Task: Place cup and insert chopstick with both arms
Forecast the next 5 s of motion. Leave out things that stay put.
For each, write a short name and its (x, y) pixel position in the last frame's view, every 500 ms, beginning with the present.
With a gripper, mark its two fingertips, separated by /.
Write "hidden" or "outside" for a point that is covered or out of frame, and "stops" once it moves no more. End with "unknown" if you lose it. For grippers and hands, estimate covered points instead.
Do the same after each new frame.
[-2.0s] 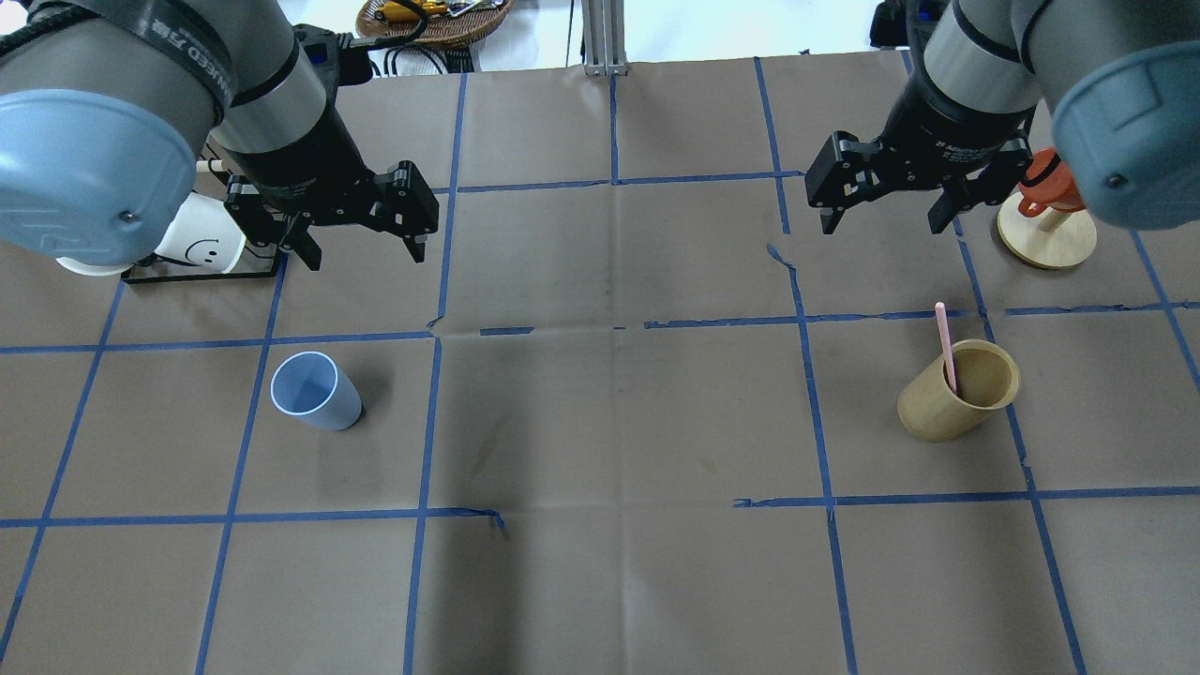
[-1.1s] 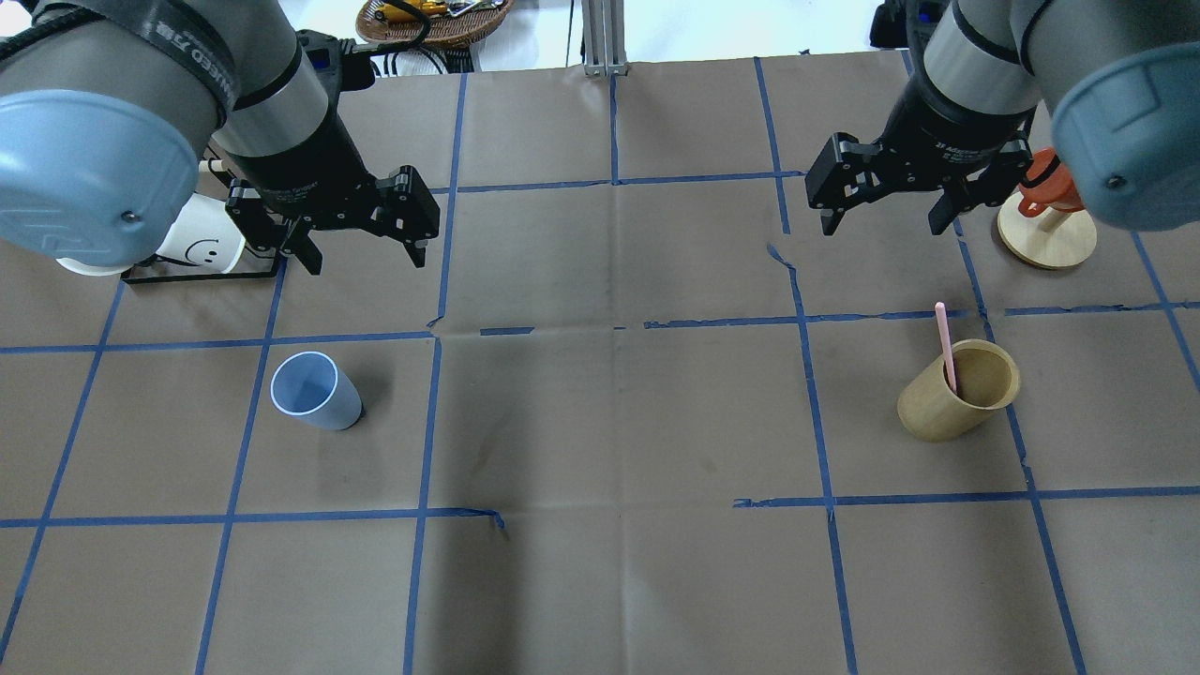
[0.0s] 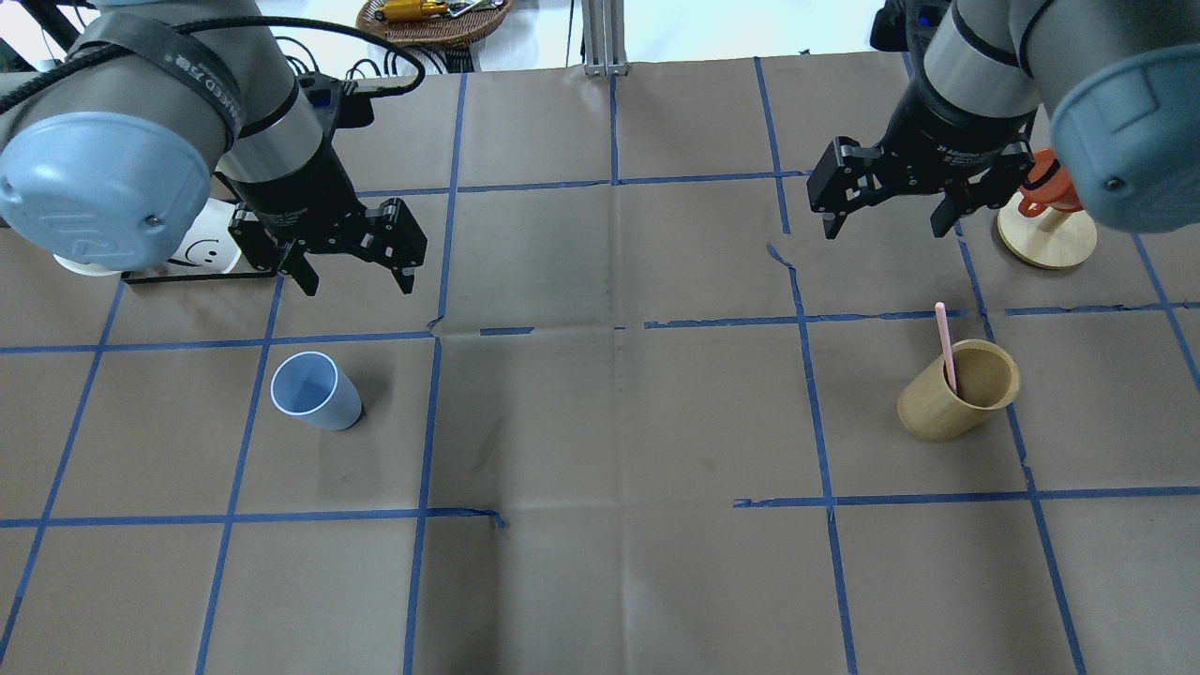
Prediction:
light blue cup: (315, 390) (315, 390) (315, 390) (317, 390) (321, 392) (361, 363) (444, 333) (548, 313) (623, 298) stops
robot's left gripper: (319, 288)/(406, 285) (299, 331)/(375, 331) (303, 369)/(374, 368) (324, 392)/(375, 390) (345, 388)/(355, 387) (368, 357)/(372, 357) (482, 307)/(486, 306) (623, 276)/(626, 275) (643, 285)/(647, 283) (634, 283)/(649, 276) (570, 257)/(635, 232)
robot's right gripper: (832, 229)/(930, 228) (832, 237)/(930, 235) (848, 246)/(946, 241) (862, 256)/(952, 229) (868, 274)/(937, 226) (900, 307)/(960, 256) (909, 308)/(972, 258) (900, 307)/(965, 263) (894, 319)/(958, 276) (908, 326)/(962, 289) (923, 332)/(955, 309)

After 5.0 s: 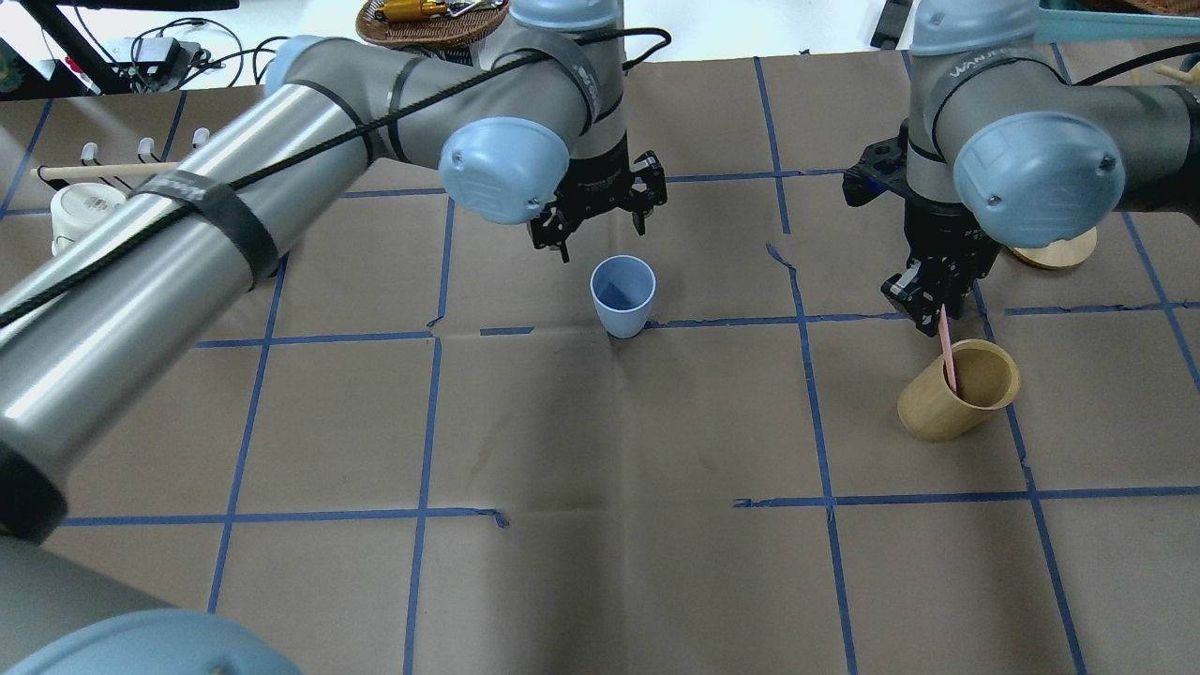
pink chopstick: (949, 360) (949, 363) (948, 364) (958, 351) (967, 322) (953, 273) (900, 217) (761, 182) (652, 180) (643, 217) (634, 253)
robot's left gripper: (570, 257)/(635, 232) (417, 224)/(502, 215) (328, 261)/(415, 264) (304, 266)/(395, 272) (290, 272)/(383, 276) stops
robot's right gripper: (923, 332)/(955, 309) (933, 330)/(948, 320) (939, 324)/(946, 320) (949, 309)/(956, 304) (965, 265)/(973, 259) (976, 215)/(985, 210) (929, 154)/(940, 149) (803, 107)/(813, 104) (669, 126)/(678, 124) (653, 156)/(663, 154) (641, 202)/(650, 200)

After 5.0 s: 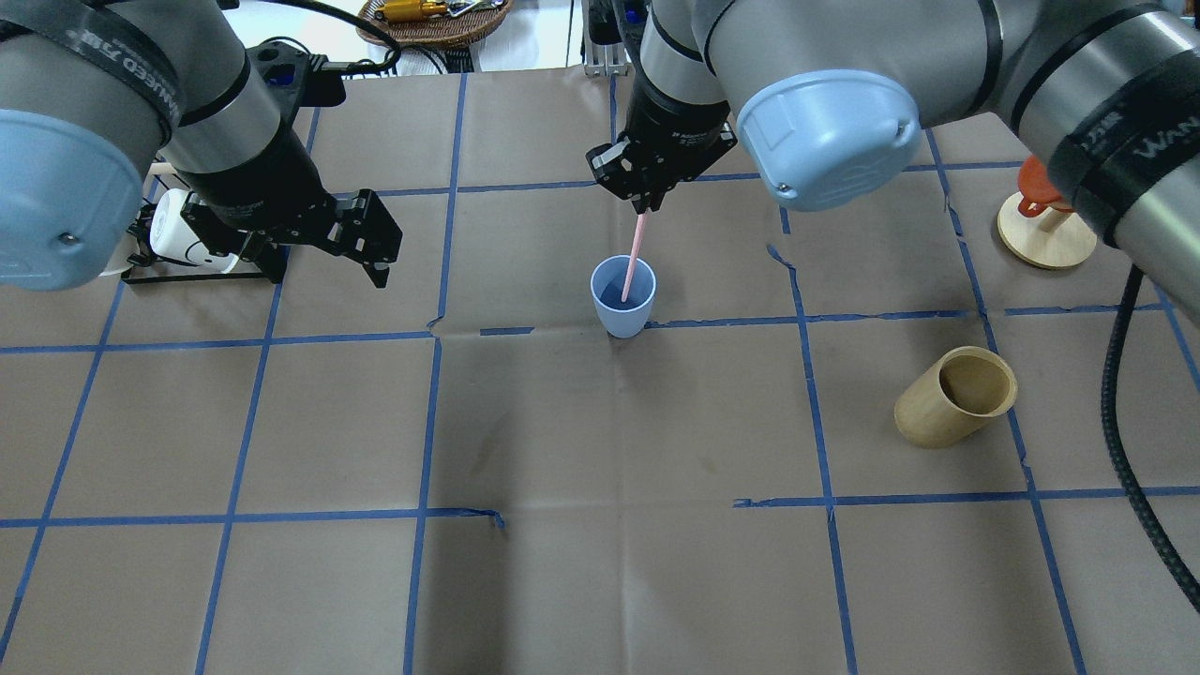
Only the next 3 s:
pink chopstick: (634, 253) (634, 270) (652, 279) stops
robot's right gripper: (641, 202)/(650, 200) (637, 221)/(646, 219) (617, 213)/(652, 204) (631, 174)/(715, 155) (774, 186)/(870, 172) (830, 245)/(932, 235) (836, 259)/(940, 249)

